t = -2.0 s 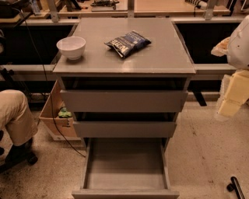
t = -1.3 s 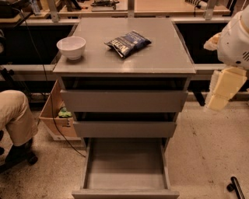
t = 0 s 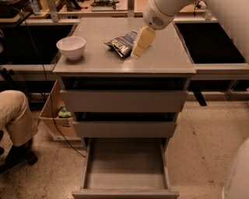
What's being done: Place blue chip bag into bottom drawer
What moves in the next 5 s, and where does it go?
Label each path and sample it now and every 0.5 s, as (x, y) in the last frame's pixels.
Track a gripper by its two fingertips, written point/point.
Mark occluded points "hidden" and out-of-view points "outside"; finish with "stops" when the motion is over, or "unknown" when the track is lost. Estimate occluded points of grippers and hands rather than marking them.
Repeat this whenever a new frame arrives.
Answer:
blue chip bag: (128, 44) (128, 44) (128, 44) (128, 44) (128, 44) (126, 42) (121, 40) (115, 42) (112, 43) (122, 41) (144, 40)
black wheeled stand base: hidden hidden hidden hidden hidden hidden hidden hidden (236, 187) (234, 183) (228, 181)
robot gripper: (134, 58)/(143, 24) (123, 62)/(137, 32) (114, 61)/(131, 34) (112, 58)/(131, 34) (113, 58)/(131, 35) (114, 54)/(128, 37) (117, 48)/(123, 41) (115, 49)/(120, 43) (116, 46)/(120, 41) (130, 46)/(133, 41) (152, 46)/(155, 41)

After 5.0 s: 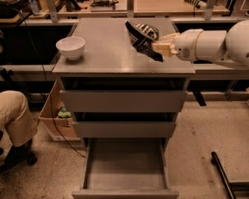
blue chip bag: (144, 40) (141, 44) (142, 55) (148, 76) (150, 92) (151, 98) (158, 119) (166, 139) (169, 149) (170, 158) (166, 171)
black wheeled stand base: (228, 181) (223, 179) (219, 178) (217, 176) stops
robot gripper: (152, 46)/(155, 41) (150, 49)/(154, 44) (153, 59)/(157, 52) (159, 81)/(163, 74) (162, 98)/(165, 91) (163, 104)/(165, 97) (168, 125)/(169, 118) (176, 145)/(176, 138) (177, 155)/(177, 148) (177, 164)/(178, 157) (172, 177)/(173, 171)

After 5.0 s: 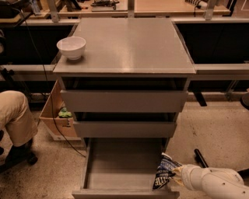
blue chip bag: (166, 171) (163, 175) (156, 176) (148, 174) (142, 171) (137, 170) (135, 173) stops
robot gripper: (172, 177)/(173, 171) (168, 180)/(168, 174) (160, 180)/(160, 174) (152, 178)/(153, 172) (145, 176)/(146, 170) (140, 175)/(140, 167) (136, 178)/(136, 163) (138, 187)/(135, 153) (140, 187)/(137, 150) (143, 187)/(141, 148) (155, 186)/(156, 147)

